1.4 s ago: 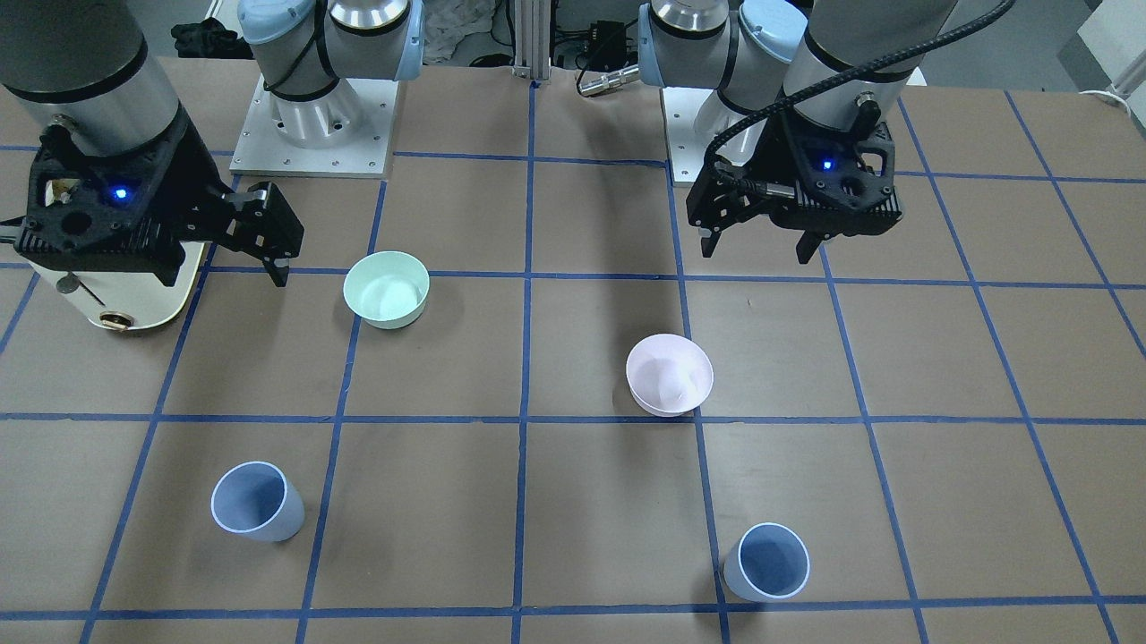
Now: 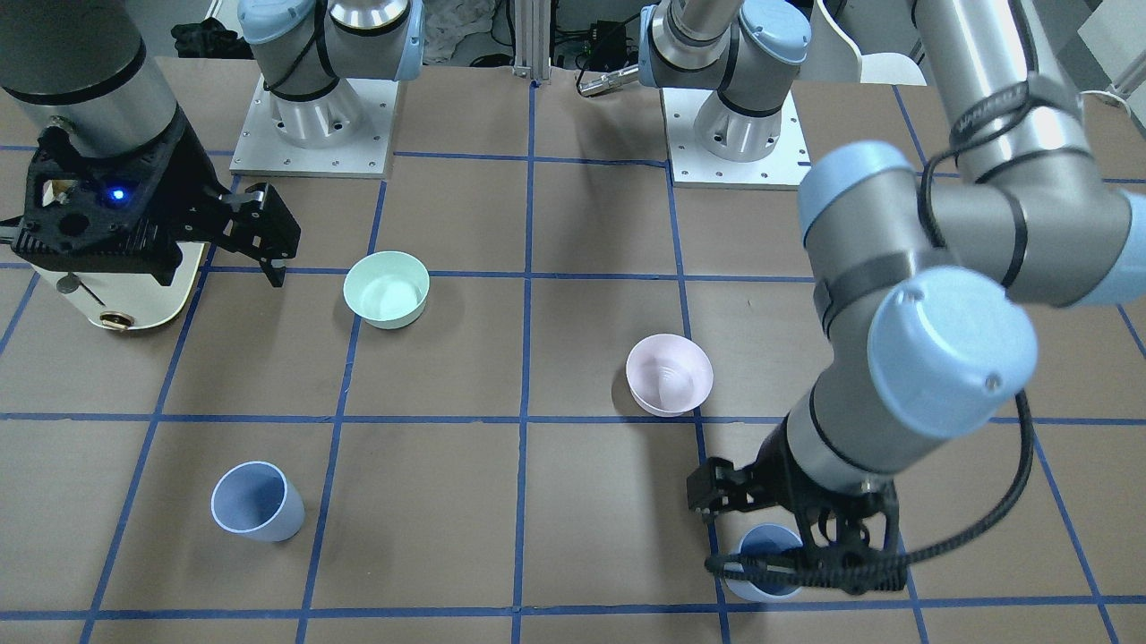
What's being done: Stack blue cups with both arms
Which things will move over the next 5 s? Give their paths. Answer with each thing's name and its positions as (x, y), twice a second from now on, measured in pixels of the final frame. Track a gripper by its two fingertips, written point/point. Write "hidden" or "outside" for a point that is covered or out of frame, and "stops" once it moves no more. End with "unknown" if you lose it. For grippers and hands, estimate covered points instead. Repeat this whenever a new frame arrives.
blue cup: (766, 563) (766, 563) (766, 563) (744, 546) (657, 480) (569, 414) (522, 376) (516, 368) stops
robot's left gripper: (796, 518)/(708, 513) (781, 583)/(701, 576) (765, 569)/(722, 566) (736, 565)/(732, 565) (628, 507)/(624, 507) (507, 410)/(504, 410) (497, 379)/(494, 379) (529, 375)/(487, 376) (612, 335)/(530, 342) (735, 310)/(639, 311) (787, 303)/(693, 308)
robot's right gripper: (276, 276)/(174, 274) (275, 276)/(173, 274) (275, 276)/(174, 275) (273, 275)/(171, 273) (270, 275)/(168, 273) (266, 276)/(164, 273) (254, 280)/(151, 276) (252, 280)/(150, 277) (229, 295)/(128, 290) (193, 419)/(98, 411) (215, 500)/(130, 494)

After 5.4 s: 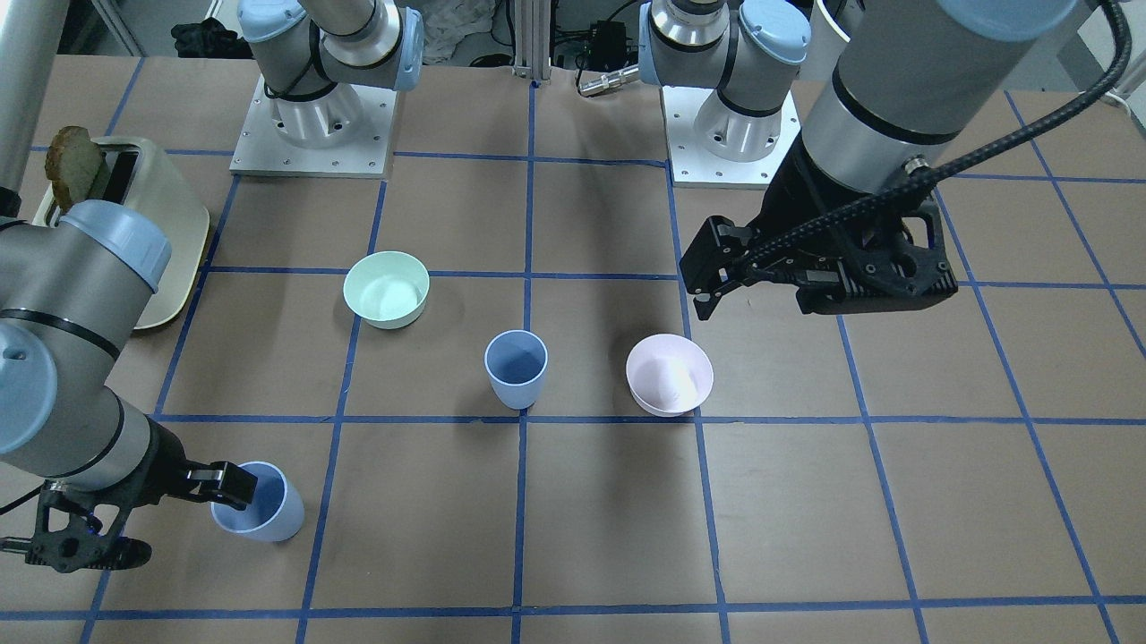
blue cup: (258, 503) (261, 494) (264, 486) (267, 478) (350, 424) (435, 370) (519, 315) (520, 322) (517, 331) (515, 339) (514, 343)
robot's left gripper: (796, 308)/(703, 313) (825, 310)/(732, 318) (825, 309)/(732, 317) (816, 313)/(725, 320) (818, 303)/(731, 310) (819, 298)/(732, 306) (833, 301)/(742, 301) stops
robot's right gripper: (239, 499)/(159, 493) (256, 507)/(182, 502) (248, 505)/(224, 503) (239, 479)/(235, 479) (361, 412)/(357, 412) (484, 337)/(480, 337) (491, 307)/(488, 306) (488, 314)/(485, 314) (482, 323)/(479, 323) (481, 331)/(478, 330) (489, 343)/(467, 340)

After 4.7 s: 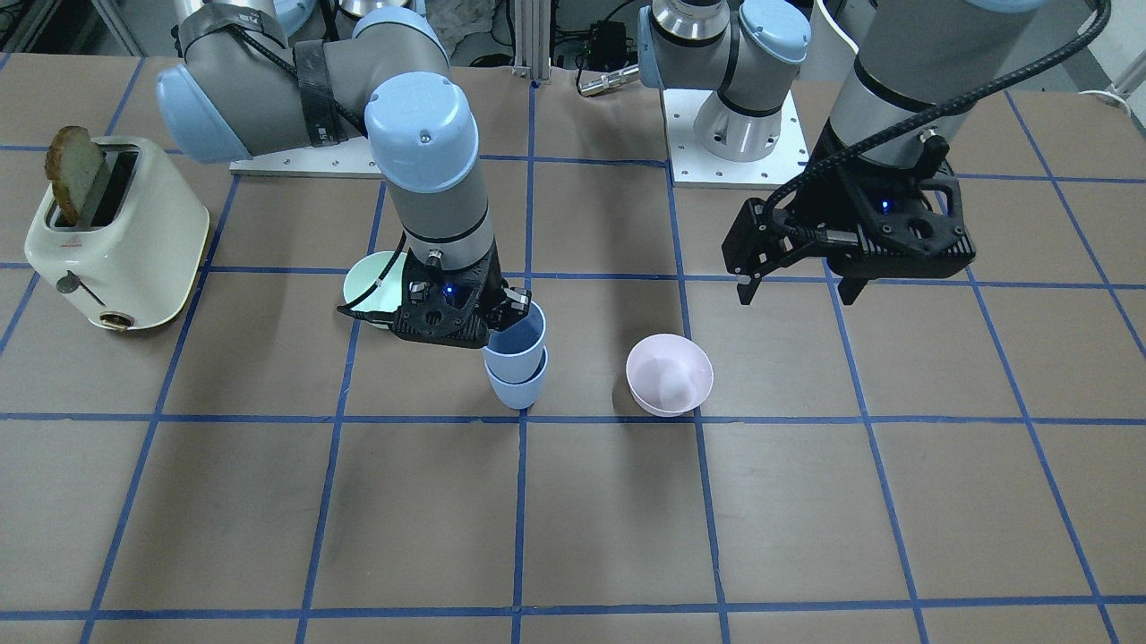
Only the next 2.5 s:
robot's right gripper: (482, 334)/(478, 334) (487, 349)/(446, 345) (402, 378)/(319, 369) (312, 350)/(217, 342) (267, 289)/(167, 284) (281, 273)/(183, 269)

